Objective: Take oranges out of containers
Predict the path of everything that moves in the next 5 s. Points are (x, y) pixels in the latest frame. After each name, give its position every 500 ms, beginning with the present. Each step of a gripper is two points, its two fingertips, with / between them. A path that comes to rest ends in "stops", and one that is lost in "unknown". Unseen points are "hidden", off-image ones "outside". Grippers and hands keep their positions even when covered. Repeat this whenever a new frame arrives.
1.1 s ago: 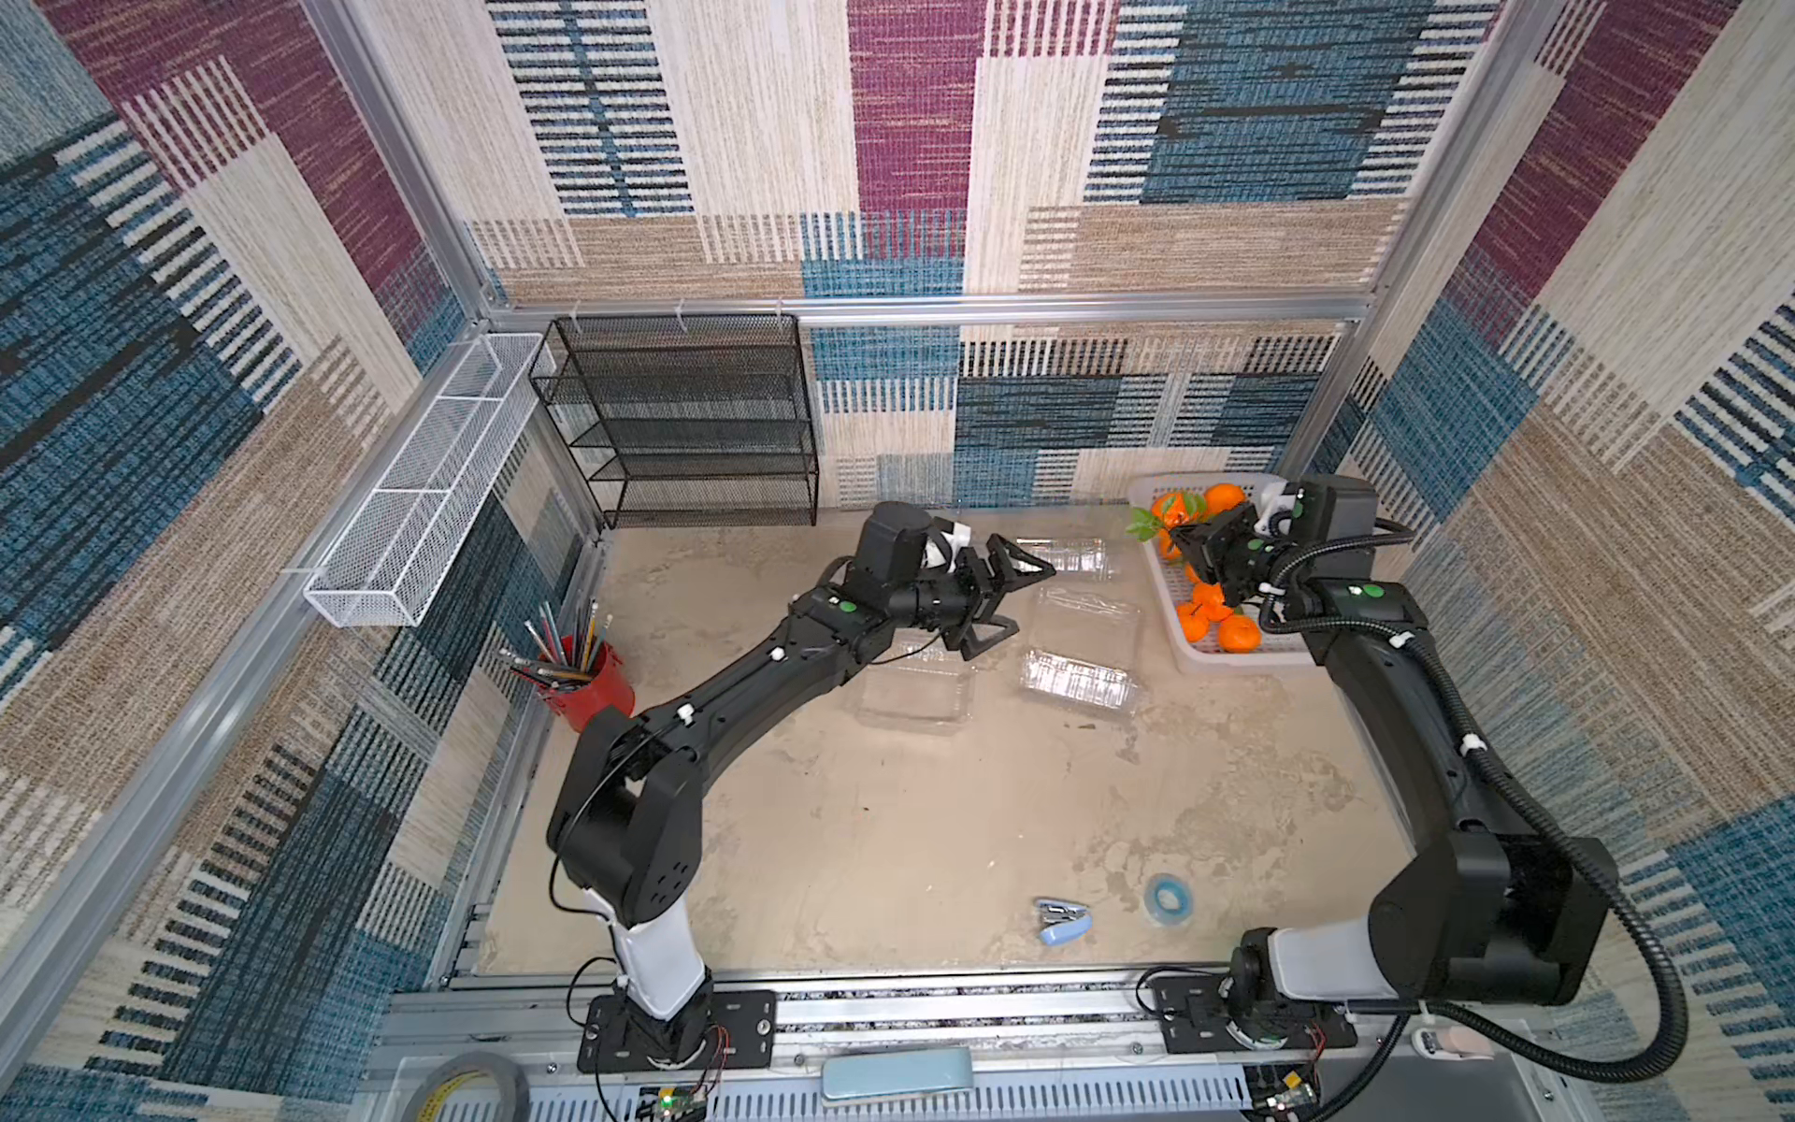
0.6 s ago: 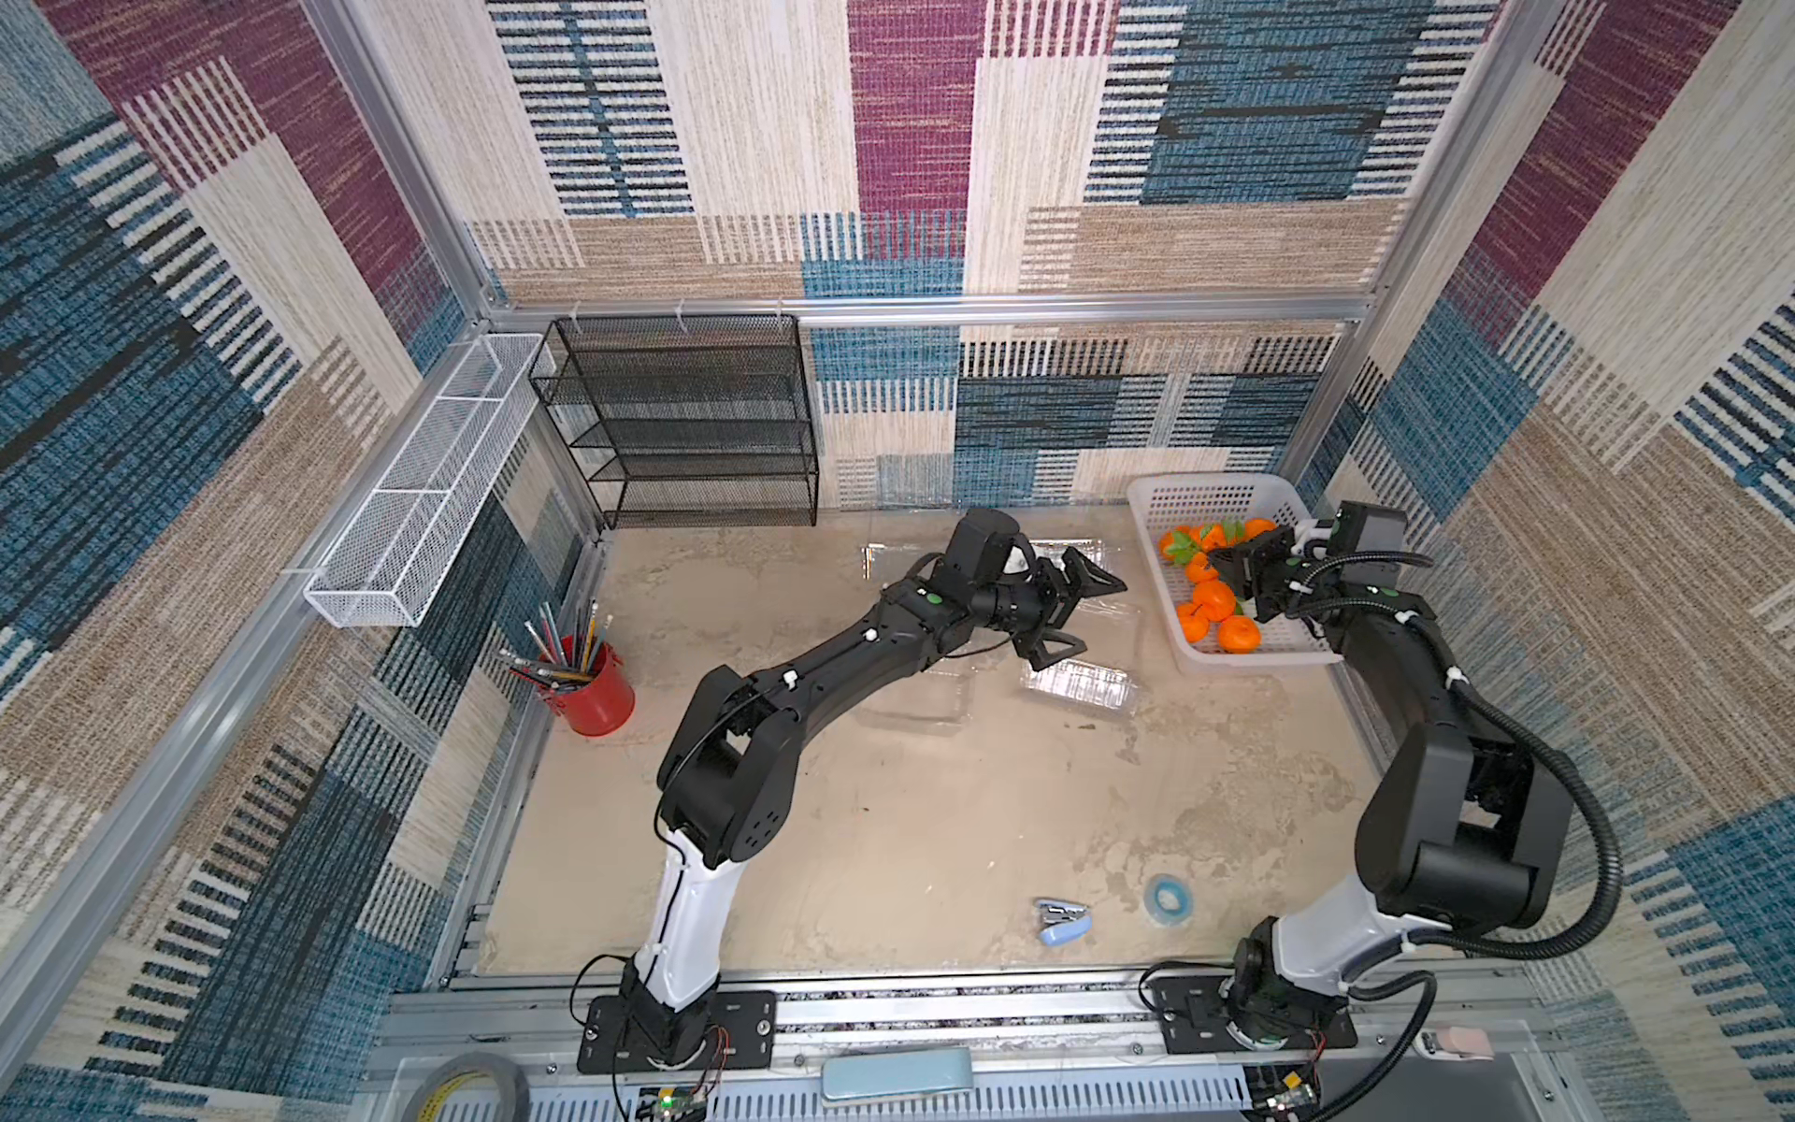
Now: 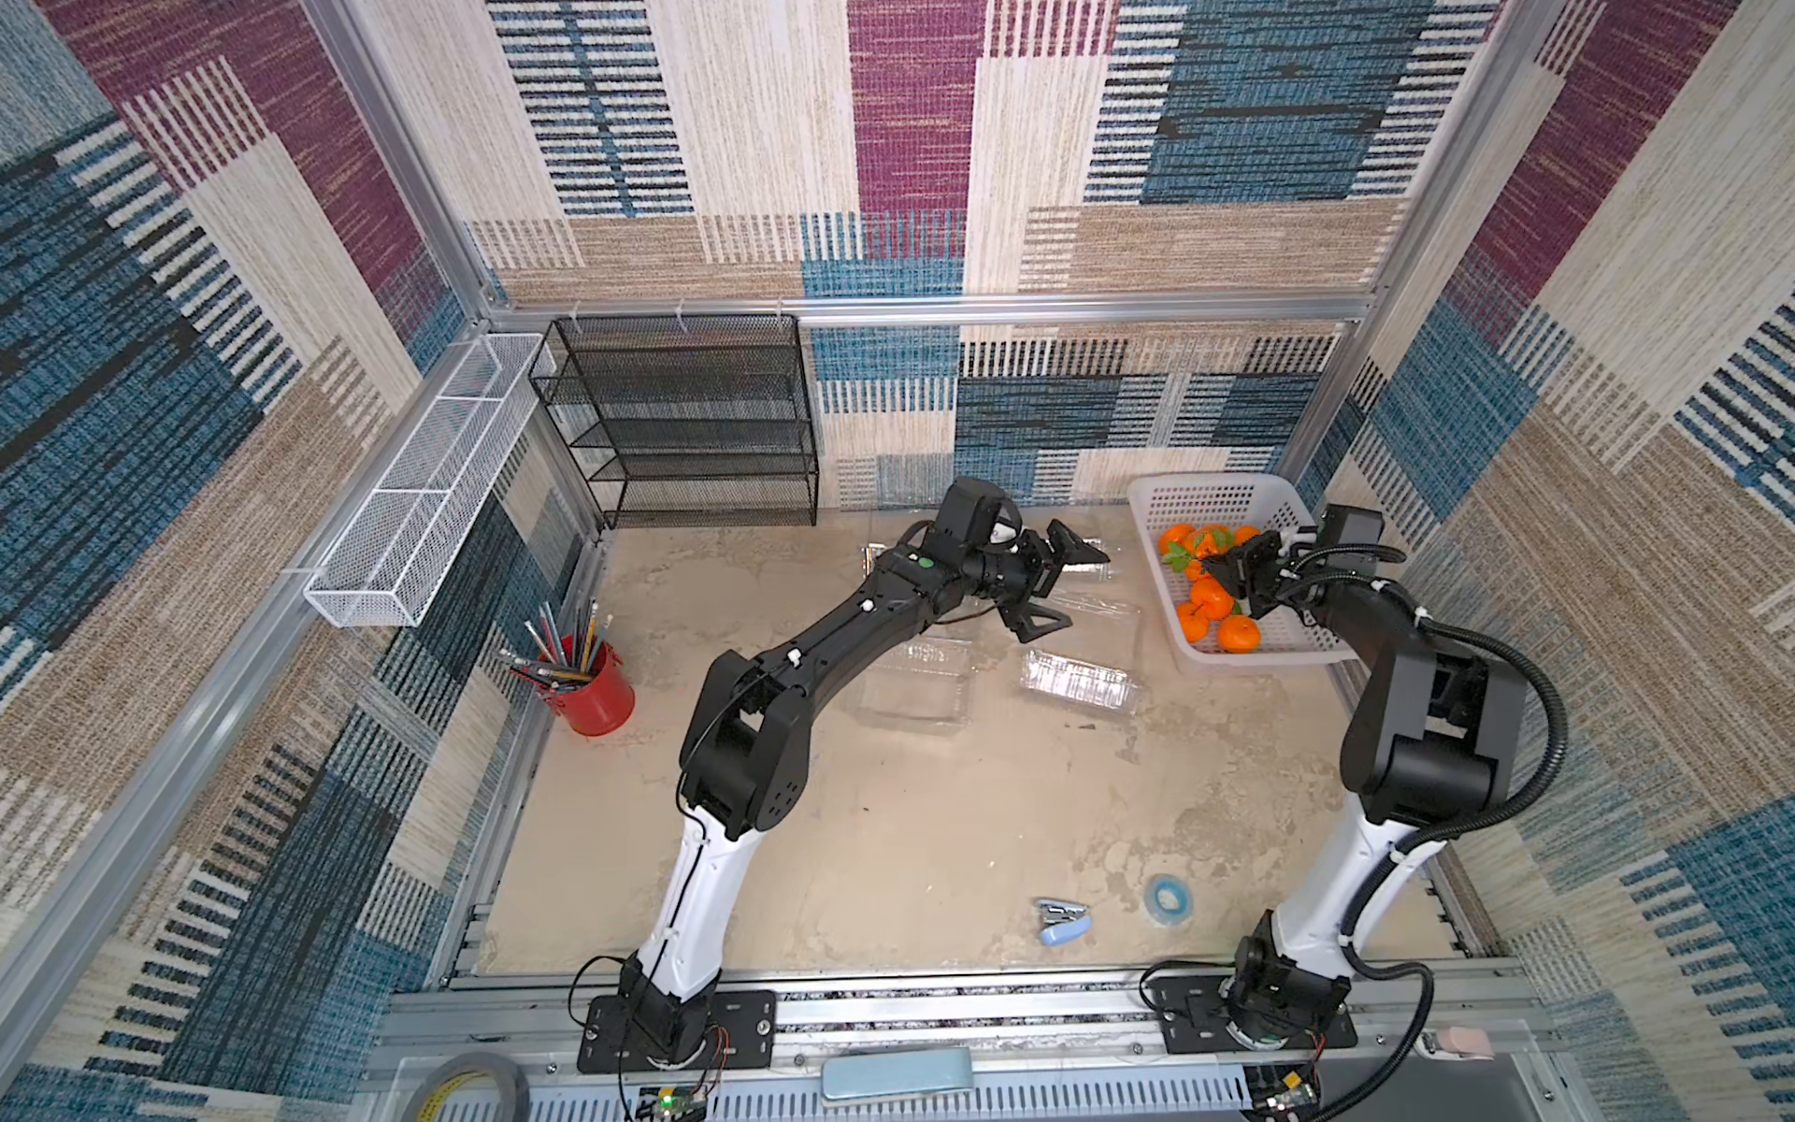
robot's left gripper: (1073, 618)/(1108, 558) (1056, 627)/(1090, 566) (1047, 653)/(1084, 592) (1046, 681)/(1083, 622) (1022, 663)/(1061, 606) (889, 629)/(943, 584) (703, 661)/(779, 636) (621, 704)/(695, 678) (650, 696)/(720, 678) stops
robot's right gripper: (1205, 560)/(1206, 562) (1196, 571)/(1198, 580) (1204, 555)/(1211, 578) (1225, 551)/(1237, 581) (1227, 538)/(1252, 596) (1241, 538)/(1274, 591) (1211, 530)/(1255, 574) (1208, 590)/(1267, 622) (1204, 619)/(1270, 639) (1187, 635)/(1255, 650) (1188, 636)/(1257, 652)

